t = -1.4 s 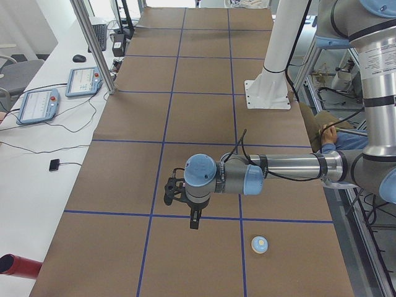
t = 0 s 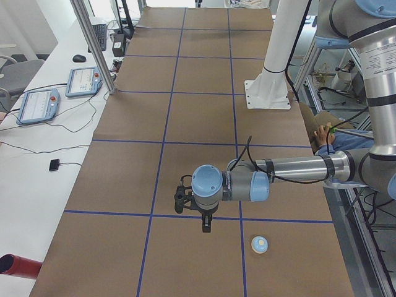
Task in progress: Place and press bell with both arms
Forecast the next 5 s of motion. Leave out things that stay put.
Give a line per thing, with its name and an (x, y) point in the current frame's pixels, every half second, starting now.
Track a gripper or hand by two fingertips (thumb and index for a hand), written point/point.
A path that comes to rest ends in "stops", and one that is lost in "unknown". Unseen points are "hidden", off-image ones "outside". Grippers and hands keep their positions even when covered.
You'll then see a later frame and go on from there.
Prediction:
robot's left gripper: (207, 226)/(208, 203) (219, 232)/(220, 210) (231, 239)/(230, 218) (243, 244)/(240, 222) (253, 259)/(249, 236) (255, 258)/(251, 235) (257, 254)/(253, 232) (260, 255)/(256, 233) (263, 256)/(258, 234) stops

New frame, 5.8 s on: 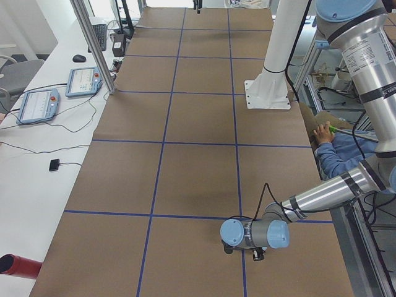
small blue bell: (260, 244) (239, 204) (217, 165) (196, 125) (191, 104) (189, 89) (189, 90) stops
robot's left gripper: (262, 251)/(260, 236) (248, 232)/(247, 217) (215, 186)/(216, 173) (194, 133)/(196, 122) (189, 100)/(190, 92) (189, 94)/(190, 87) (189, 95)/(190, 88) (189, 95)/(190, 89) (189, 95)/(190, 89) (188, 95)/(189, 86) (184, 85)/(185, 75)

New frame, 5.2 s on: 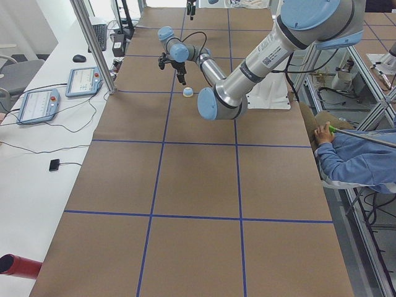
robot's left gripper: (185, 86)/(186, 75) (186, 110)/(188, 97) (183, 134)/(187, 120) (182, 146)/(187, 131) stops
robot's right gripper: (191, 23)/(188, 18) (184, 36)/(184, 32) (187, 58)/(190, 54) (195, 72)/(195, 72) (192, 83)/(192, 83) (191, 87)/(191, 87) (191, 88)/(191, 88) (189, 88)/(189, 88) (189, 89)/(189, 89) (188, 88)/(188, 88) (186, 71)/(186, 71)

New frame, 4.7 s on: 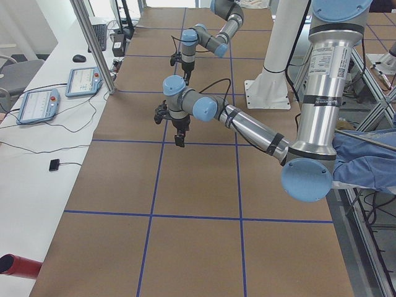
green-handled reacher tool: (368, 140) (368, 140) (368, 141) (367, 140) (366, 139) (365, 138) (365, 132) (346, 129) (308, 127) (282, 116) (267, 96)
hand on the left: outside outside (327, 124)/(321, 126) (327, 124)/(321, 126) (327, 124)/(321, 126) (331, 123)/(324, 124) (346, 120)/(340, 119) (352, 119)/(345, 117) (350, 119)/(341, 117) (341, 121)/(334, 120) (329, 125)/(322, 125)
hand on the right: outside outside outside outside outside outside outside outside (350, 112)/(341, 108) (341, 112)/(336, 107) (326, 113)/(326, 104)
robot's left gripper: (182, 146)/(187, 131) (181, 146)/(186, 131) (178, 162)/(186, 146) (177, 184)/(187, 166) (181, 194)/(189, 174) (184, 193)/(193, 173) (190, 198)/(197, 178) (197, 210)/(202, 189) stops
robot's right gripper: (186, 85)/(186, 85) (187, 63)/(187, 63) (189, 36)/(190, 33) (196, 13)/(195, 8) (199, 8)/(198, 3) stops

